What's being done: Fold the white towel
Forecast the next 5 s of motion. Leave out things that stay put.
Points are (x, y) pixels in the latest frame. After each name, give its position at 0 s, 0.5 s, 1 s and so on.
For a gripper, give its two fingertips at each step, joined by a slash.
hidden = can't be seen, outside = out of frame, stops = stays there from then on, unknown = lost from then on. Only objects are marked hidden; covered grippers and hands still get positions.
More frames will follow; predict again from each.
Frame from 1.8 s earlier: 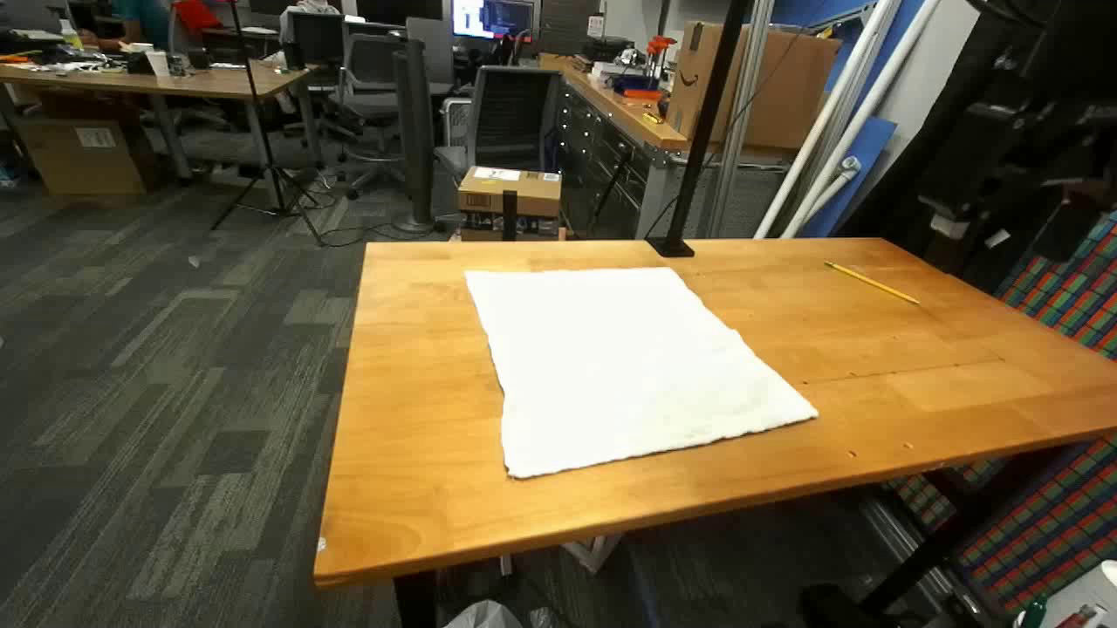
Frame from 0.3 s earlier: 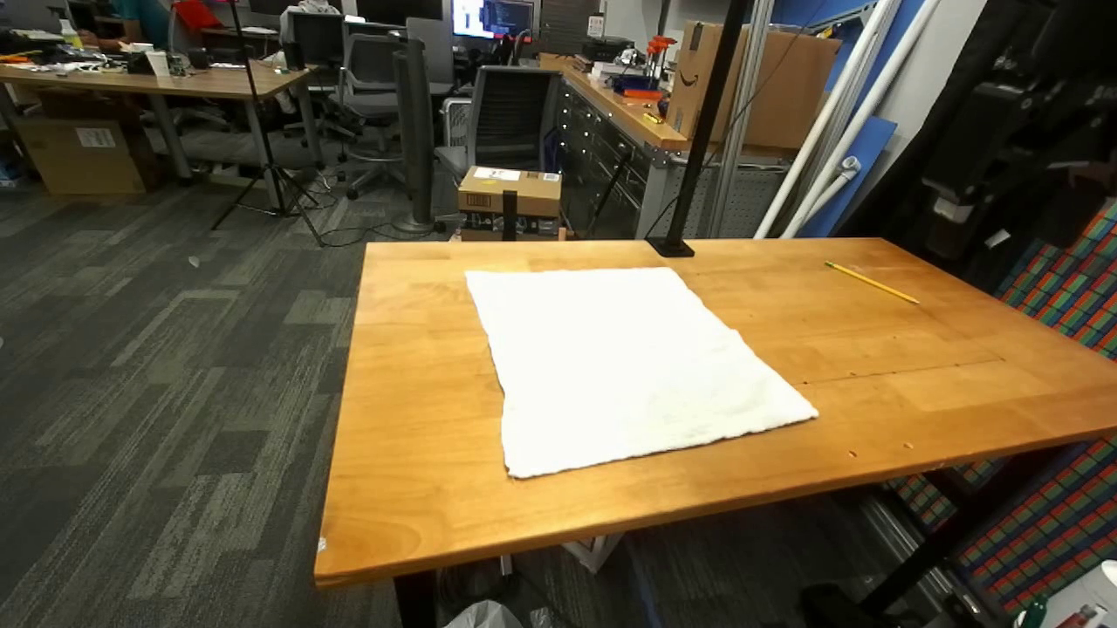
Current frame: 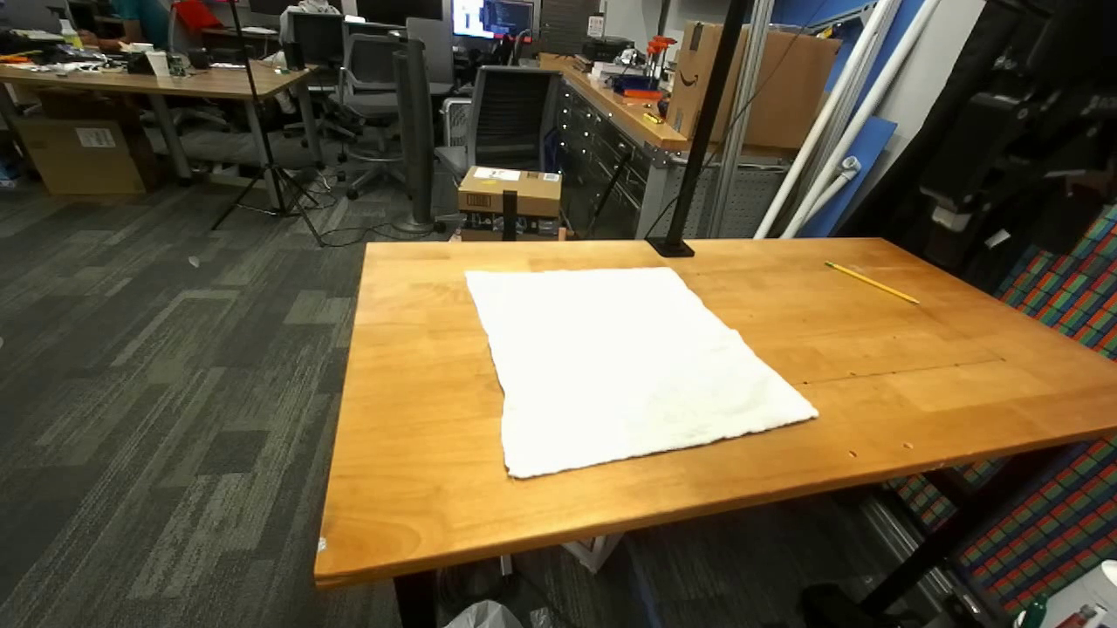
white towel: (616, 368) (616, 368) (616, 368) (616, 368) (616, 368) (616, 368) (615, 367) (608, 365) (600, 363) (589, 362) (576, 360)
gripper: (1049, 247)/(947, 258) (951, 243)/(867, 254) (857, 285)/(790, 300) (819, 372)/(761, 396) (810, 411)/(759, 444) (818, 408)/(764, 440) (789, 418)/(735, 439) (744, 434)/(712, 441) (698, 442)/(695, 443) (678, 409)/(674, 411) (628, 340)/(624, 342)

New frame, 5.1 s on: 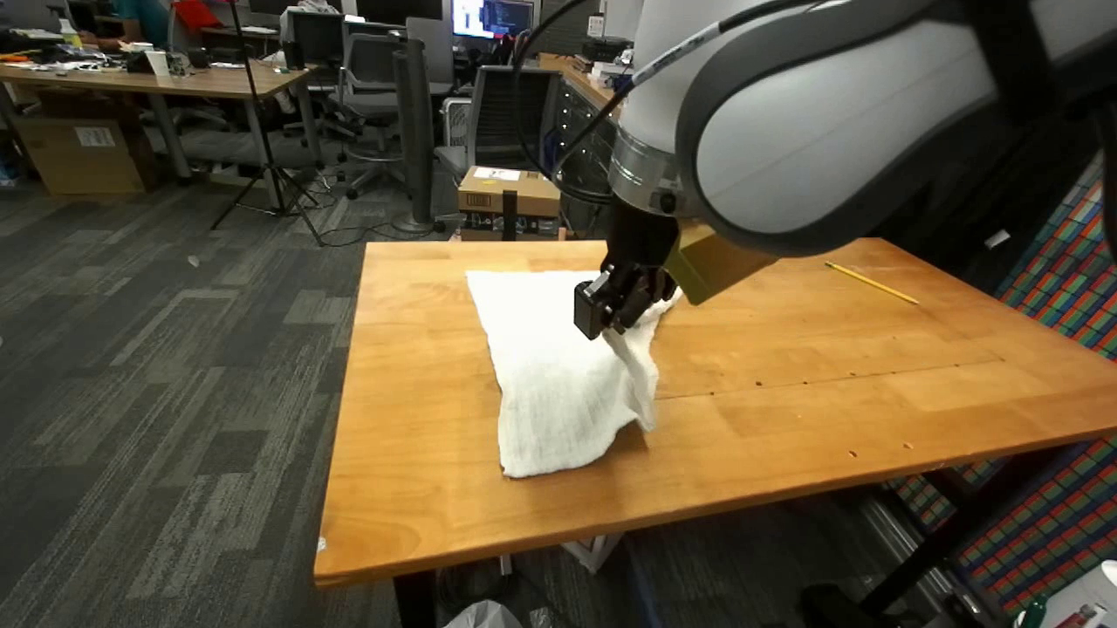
white towel: (572, 359) (565, 355) (558, 342) (551, 336) (545, 335) stops
gripper: (617, 332)/(613, 335) (587, 302)/(584, 304) (563, 257)/(560, 259) (525, 242)/(523, 243) (503, 247)/(500, 249) (506, 250)/(503, 252) (509, 245)/(493, 255) (527, 234)/(487, 260) (585, 242)/(540, 265) (645, 252)/(596, 265) (693, 279)/(640, 292)

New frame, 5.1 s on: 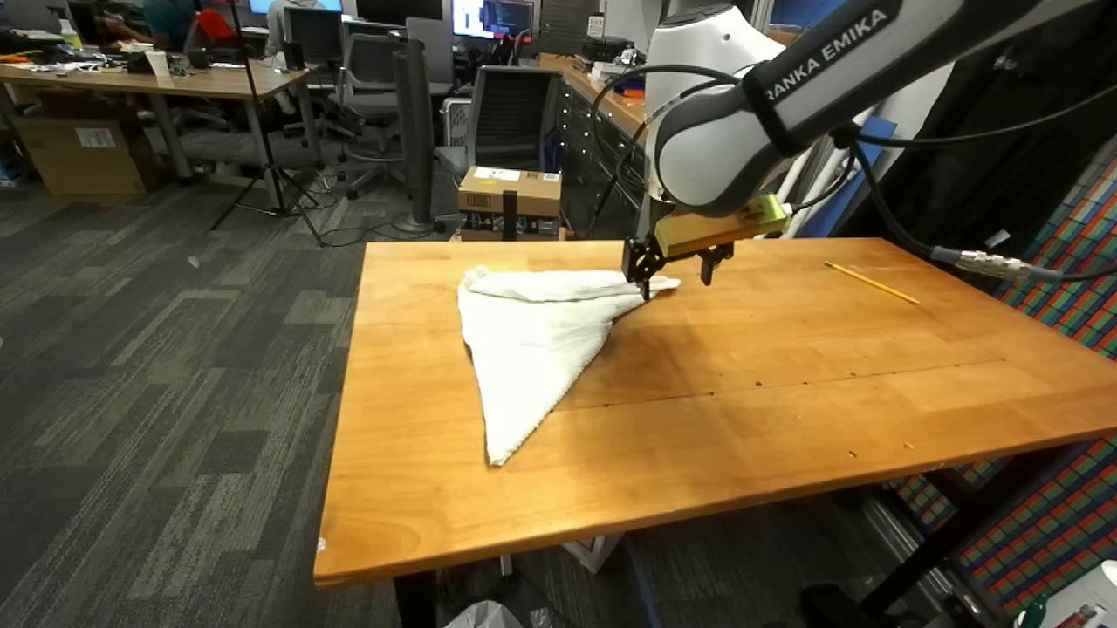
gripper: (703, 282)/(647, 297) (687, 285)/(628, 299) (682, 291)/(622, 302) (669, 272)/(611, 284) (660, 259)/(607, 274) (661, 271)/(612, 287) (663, 263)/(617, 278) (658, 276)/(613, 291) (656, 296)/(617, 308) (645, 305)/(632, 309) (613, 298)/(612, 299)

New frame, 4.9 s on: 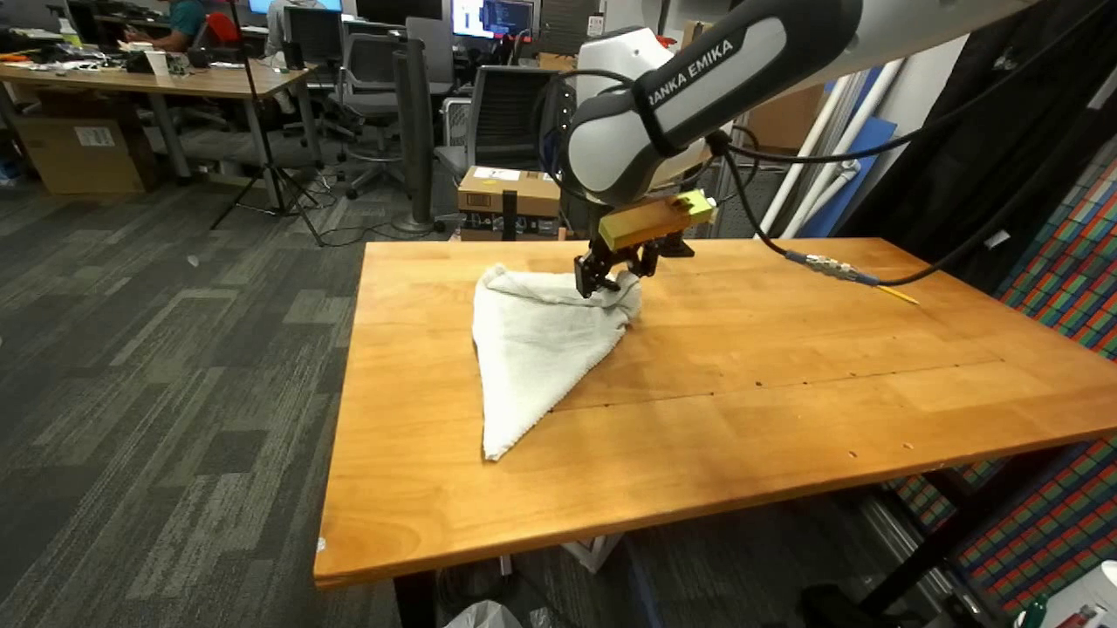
white towel: (546, 340) (540, 345) (539, 361) (538, 372) (535, 378) stops
gripper: (619, 300)/(618, 300) (583, 298)/(582, 299) (579, 316)/(578, 317) (597, 319)/(596, 320) (553, 331)/(549, 334) (513, 327)/(462, 350) (512, 296)/(429, 317) (511, 254)/(424, 266) (538, 325)/(441, 324) (547, 327)/(451, 324) (547, 327)/(451, 324)

